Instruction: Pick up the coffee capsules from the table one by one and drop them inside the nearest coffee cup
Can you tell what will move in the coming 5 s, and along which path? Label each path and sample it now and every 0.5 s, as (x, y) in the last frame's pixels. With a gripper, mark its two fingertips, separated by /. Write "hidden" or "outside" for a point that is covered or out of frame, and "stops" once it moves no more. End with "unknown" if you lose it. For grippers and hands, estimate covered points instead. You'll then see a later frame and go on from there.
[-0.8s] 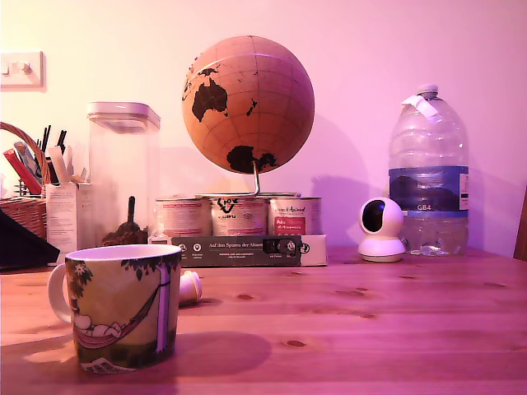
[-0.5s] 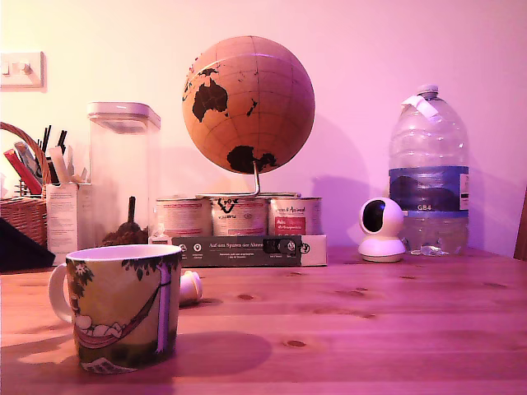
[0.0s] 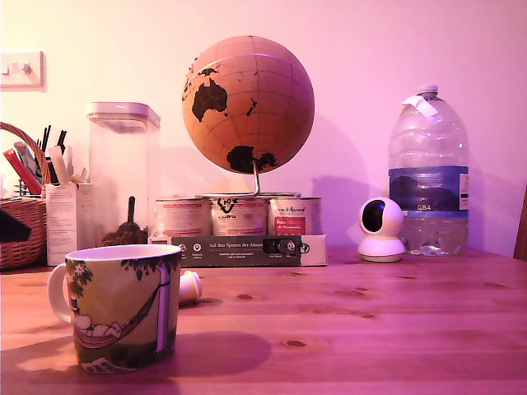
gripper: outside/(26, 228) outside/(16, 230) (30, 225)/(55, 224) (77, 220)/(94, 217) (106, 243)/(121, 242) (115, 259)/(131, 268) (133, 260)/(148, 264) (171, 261)/(184, 263) (178, 277)/(190, 279) (181, 296)/(194, 301) (184, 296)/(190, 299)

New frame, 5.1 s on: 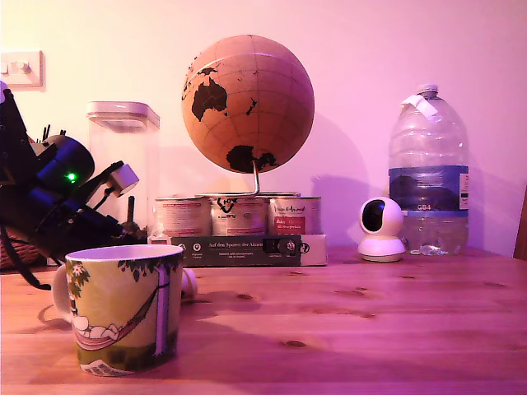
white coffee capsule: (179, 286) hidden (152, 211) (135, 209) (127, 214) (124, 232) (128, 237) (135, 234) hidden hidden hidden
gripper: (182, 296)/(188, 298) (173, 277)/(178, 278) (158, 221)/(164, 221) (140, 218)/(146, 216) (117, 222)/(123, 221) (124, 244)/(131, 244) (133, 221)/(141, 220) (133, 245)/(142, 246) (138, 239)/(148, 240) (136, 234)/(165, 235) (138, 179)/(159, 174)

